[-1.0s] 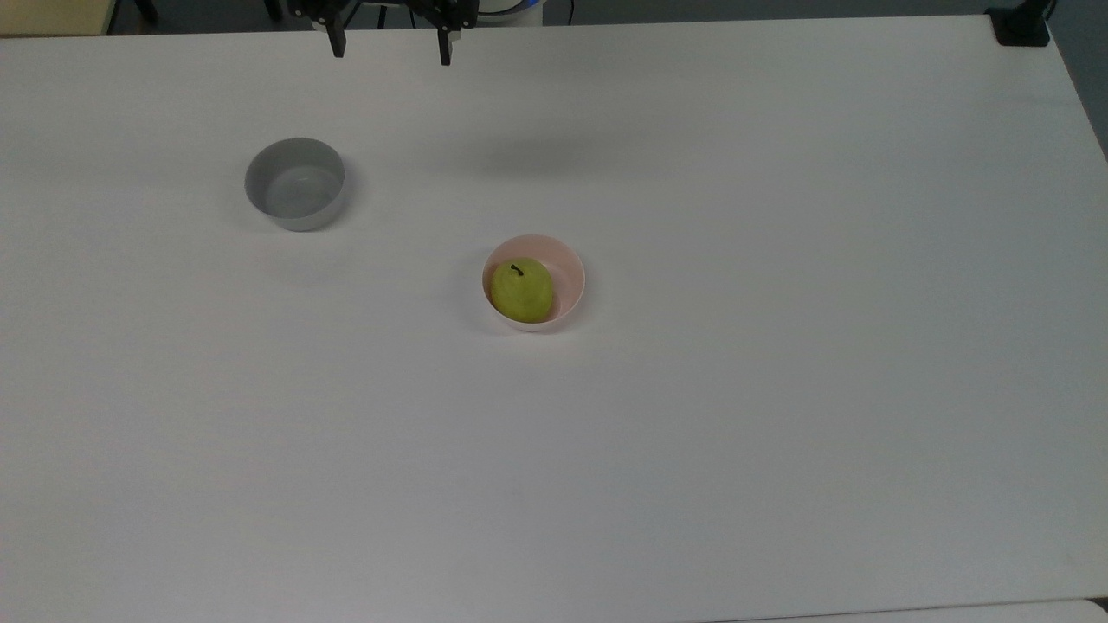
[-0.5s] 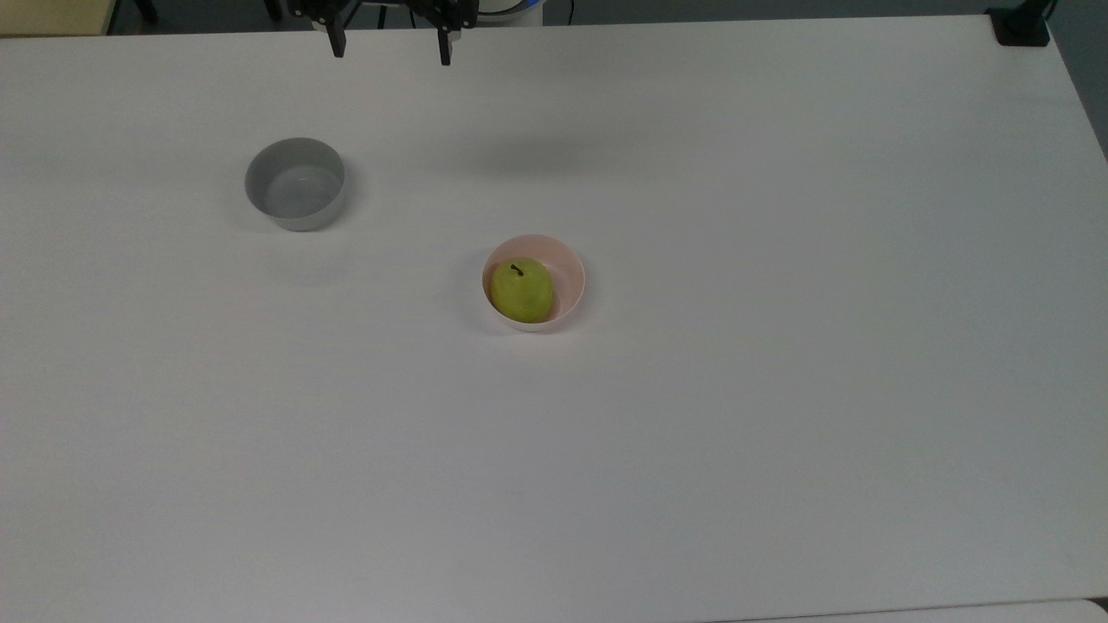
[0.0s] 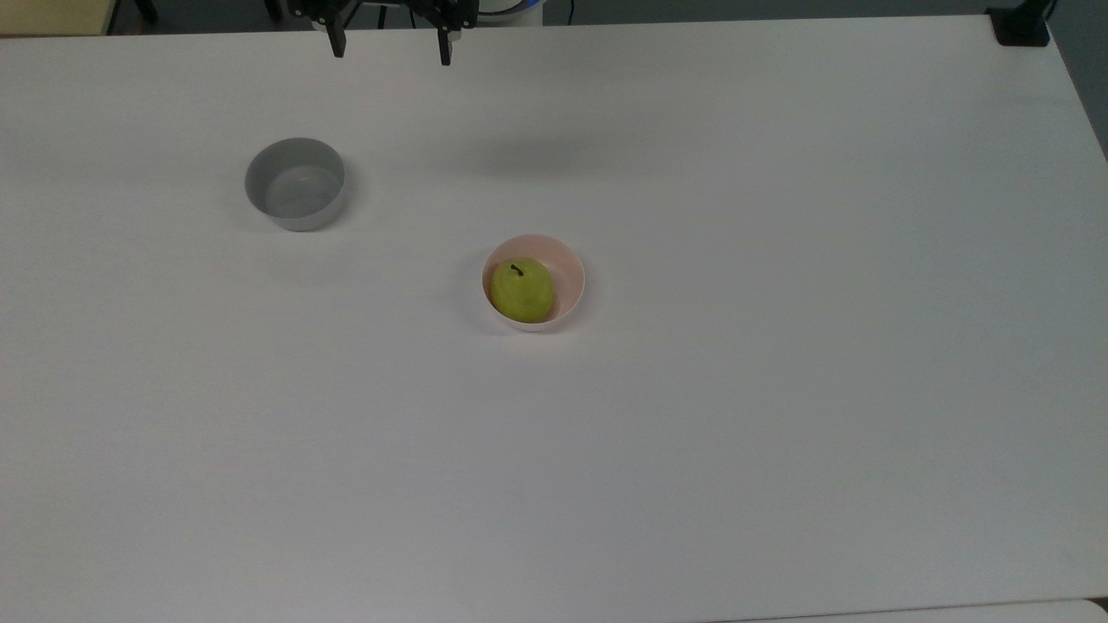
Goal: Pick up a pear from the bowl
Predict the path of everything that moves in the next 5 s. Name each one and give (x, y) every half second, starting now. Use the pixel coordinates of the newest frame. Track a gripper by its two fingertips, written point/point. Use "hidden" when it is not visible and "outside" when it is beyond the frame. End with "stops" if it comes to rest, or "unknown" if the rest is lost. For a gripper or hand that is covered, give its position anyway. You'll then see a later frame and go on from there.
green pear: (523, 289) (523, 289) (523, 289) (523, 289) (523, 289) (523, 289) (523, 289) (525, 290) (526, 291) (523, 276) (445, 243)
black two-finger gripper: (339, 55)/(447, 64) (340, 57)/(447, 64) (353, 88)/(456, 70) (380, 133)/(478, 111) (428, 204)/(518, 179) (462, 254)/(548, 235) (483, 286)/(561, 270) (498, 293)/(555, 282) (505, 293)/(549, 284) (501, 274)/(545, 265) (417, 238)/(469, 234)

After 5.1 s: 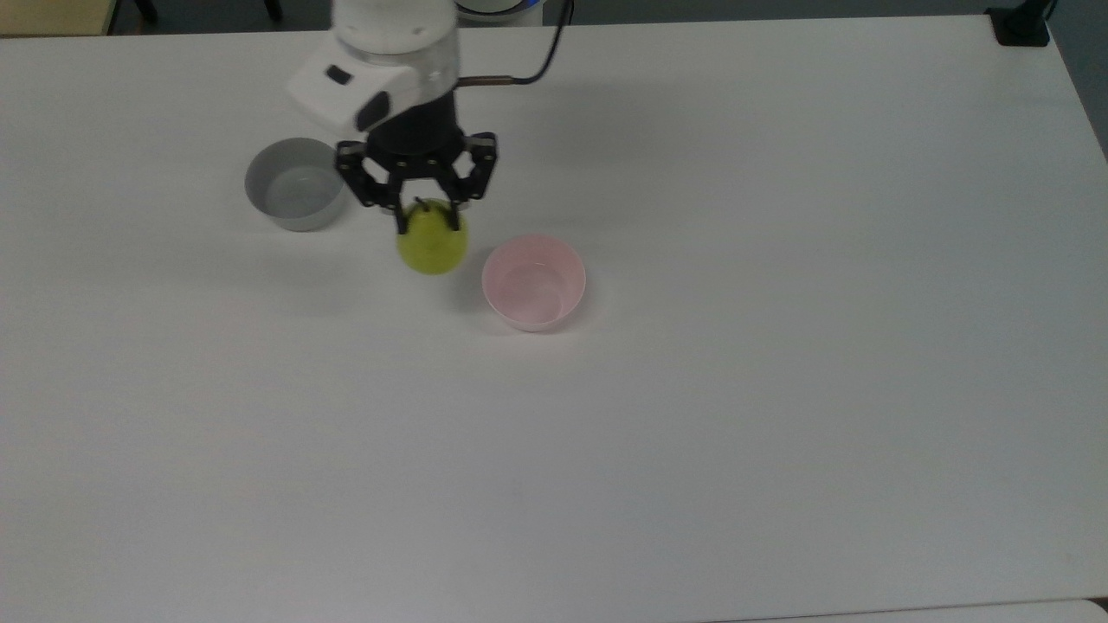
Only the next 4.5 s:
green pear: (431, 237) (302, 222) (246, 235) (242, 271) (254, 285) stops
black two-finger gripper: (402, 232)/(455, 228) (268, 218)/(323, 213) (211, 233)/(262, 228) (206, 267)/(255, 264) (219, 283)/(266, 280) (207, 282)/(278, 276) (177, 269)/(271, 262) (183, 173)/(284, 168) outside (358, 38)/(464, 31)

